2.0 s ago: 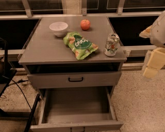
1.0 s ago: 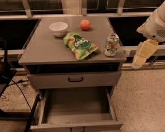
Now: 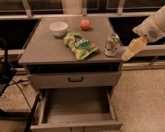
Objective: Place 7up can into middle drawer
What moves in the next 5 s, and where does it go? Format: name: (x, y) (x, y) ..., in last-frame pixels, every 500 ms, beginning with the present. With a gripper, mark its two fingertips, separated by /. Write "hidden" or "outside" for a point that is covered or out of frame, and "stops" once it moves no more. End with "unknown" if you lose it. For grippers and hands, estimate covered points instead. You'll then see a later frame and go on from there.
robot gripper: (124, 59)/(133, 30) (121, 58)/(132, 32) (120, 58)/(133, 32) (119, 57)/(133, 33) (118, 56)/(134, 35) (119, 56)/(136, 40) (121, 55)/(140, 44) (121, 55)/(140, 44) (119, 56)/(138, 44) (117, 56)/(135, 43) (115, 56)/(133, 43)

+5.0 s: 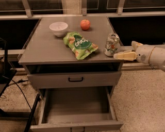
silver 7up can: (112, 45) (112, 45) (112, 45) (112, 45) (112, 45) (112, 45) (112, 45) (111, 45) (110, 45) (110, 44) (109, 42)
robot gripper: (115, 56)/(133, 43) (112, 56)/(129, 42) (109, 55)/(126, 40) (106, 54)/(123, 39) (104, 54)/(121, 39) (100, 54)/(116, 38) (99, 53)/(114, 39) (100, 49)/(109, 41) (101, 48)/(107, 42) (101, 48)/(107, 41) (100, 47)/(106, 40)

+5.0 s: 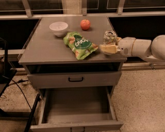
silver 7up can: (109, 42) (108, 36) (109, 34) (110, 49) (109, 64) (108, 65) (104, 71) (102, 80) (101, 88) (99, 94) (98, 96)
robot gripper: (100, 47)/(106, 40) (99, 43)/(104, 34) (100, 43)/(105, 31) (105, 61)/(107, 46) (108, 75)/(106, 59) (107, 75)/(106, 60) (104, 81)/(103, 66) (103, 90)/(101, 75) (102, 98)/(100, 84) (100, 103)/(98, 90) (99, 104)/(97, 91)

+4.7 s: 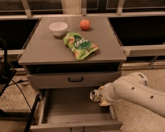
silver 7up can: (99, 96) (98, 96) (97, 97) (97, 100) (96, 104) (96, 105) (94, 106) (92, 107) (88, 108) (88, 109) (87, 110)
robot gripper: (99, 104)/(97, 91) (99, 104)/(97, 91) (98, 105)/(96, 92) (98, 107)/(96, 95) (97, 111)/(95, 100) (97, 112)/(95, 100) (95, 112)/(93, 101) (93, 113)/(91, 102) (90, 115)/(88, 104) (89, 115)/(87, 105) (89, 116)/(87, 105)

